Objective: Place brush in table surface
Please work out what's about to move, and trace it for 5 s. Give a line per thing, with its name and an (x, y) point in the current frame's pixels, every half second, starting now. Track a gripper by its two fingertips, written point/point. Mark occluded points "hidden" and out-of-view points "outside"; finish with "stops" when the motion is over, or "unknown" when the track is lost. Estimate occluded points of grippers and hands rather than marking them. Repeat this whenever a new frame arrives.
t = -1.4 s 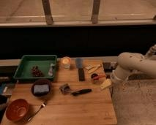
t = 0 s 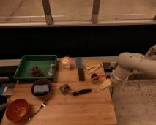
black-handled brush: (74, 90) (74, 90) (74, 90) (74, 90) (74, 90) (74, 90) (74, 90) (74, 92) (73, 95) (73, 97) (74, 93)
robot's right gripper: (102, 89)/(117, 87) (101, 90)/(117, 87) (89, 89)/(103, 82) (73, 89)/(84, 78) (74, 90)/(84, 79) (69, 95)/(78, 84) (65, 99)/(74, 88) (65, 102)/(73, 92) (67, 101)/(71, 96) (68, 99)/(69, 98) (69, 95)/(69, 94)

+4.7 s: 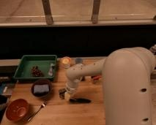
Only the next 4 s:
black-handled brush: (74, 97) (75, 90) (79, 78) (77, 81) (75, 85) (72, 88) (72, 90) (72, 92) (72, 94)
robot's right gripper: (68, 98)/(69, 97) (70, 92)/(70, 91) (74, 78)/(75, 78) (75, 74)/(75, 74) (72, 79)/(73, 78) (68, 88)/(69, 88) (67, 93)/(68, 93) (65, 97)/(70, 92) (64, 97)/(70, 91)

